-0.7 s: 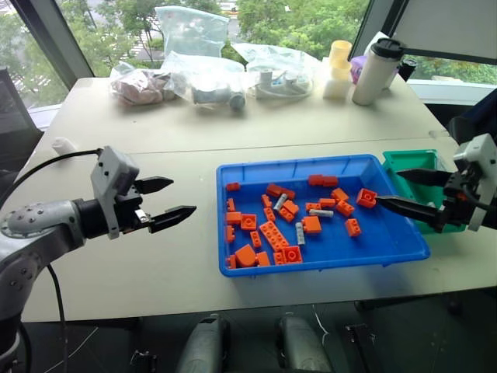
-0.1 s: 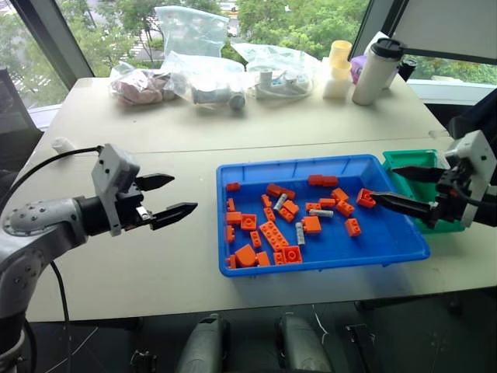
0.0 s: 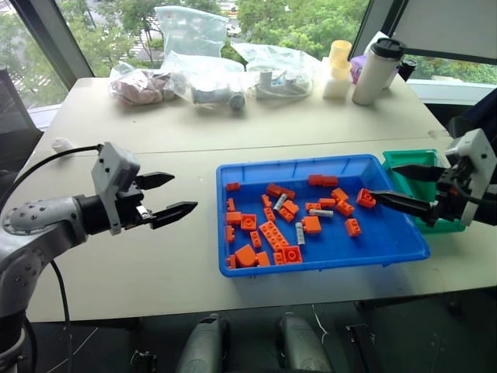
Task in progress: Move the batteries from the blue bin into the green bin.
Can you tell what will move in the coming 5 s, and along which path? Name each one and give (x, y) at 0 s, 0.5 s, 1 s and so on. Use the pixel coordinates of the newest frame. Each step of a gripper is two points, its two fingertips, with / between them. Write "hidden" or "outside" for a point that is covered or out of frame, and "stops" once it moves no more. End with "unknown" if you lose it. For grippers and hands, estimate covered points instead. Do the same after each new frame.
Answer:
grey battery: (280, 202) (281, 202) (282, 202) (280, 203) (285, 196) (349, 135) (381, 162) (413, 188) hidden hidden hidden
small orange block: (290, 207) (291, 207) (292, 207) (290, 207) hidden (302, 211) (298, 211) stops
left gripper: (175, 176)/(198, 203) (179, 187)/(197, 220) (183, 196)/(196, 233) (183, 196)/(198, 234) (186, 190)/(202, 227) (211, 171)/(228, 207) (233, 168)/(248, 204) (255, 165)/(267, 201) (236, 185)/(243, 226) (230, 197)/(235, 239) (228, 201)/(233, 244)
right gripper: (391, 168)/(369, 193) (334, 178)/(316, 203) (288, 187)/(273, 211) (286, 192)/(272, 212) (291, 188)/(277, 205) (360, 129)/(335, 141) (393, 145)/(379, 152) (426, 161)/(422, 164) (340, 200)/(339, 232) (306, 215)/(312, 251) (295, 220)/(303, 250)

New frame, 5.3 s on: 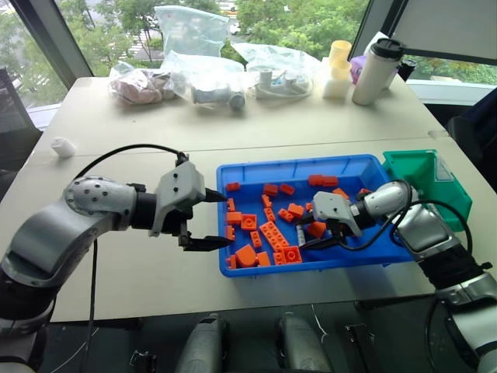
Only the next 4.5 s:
grey battery: hidden (426, 197) (421, 191) (416, 184) (411, 178) (405, 175) (406, 175) (408, 176) stops
grey battery: (301, 235) (364, 138) hidden hidden hidden hidden hidden hidden hidden (422, 214)
grey battery: hidden (328, 214) (327, 214) (326, 214) (325, 214) (320, 214) (323, 211) (348, 200) (396, 193) (426, 206)
small orange block: hidden (352, 211) (351, 210) (350, 210) (349, 210) (360, 211) hidden (362, 211) stops
left gripper: (228, 199)/(234, 242) (247, 176)/(256, 217) (246, 176)/(253, 217) (244, 176)/(250, 217) (243, 176)/(248, 217) (241, 178)/(246, 219) (241, 178)/(246, 218) (247, 171)/(255, 211) (264, 156)/(274, 194) (270, 147)/(282, 184)
right gripper: (295, 222)/(300, 247) (367, 128)/(348, 146) (357, 150)/(340, 173) (348, 172)/(332, 199) (341, 200)/(333, 232) (333, 207)/(331, 230) (329, 207)/(327, 216) (354, 194)/(352, 201) (400, 177)/(396, 182) (429, 164)/(424, 167)

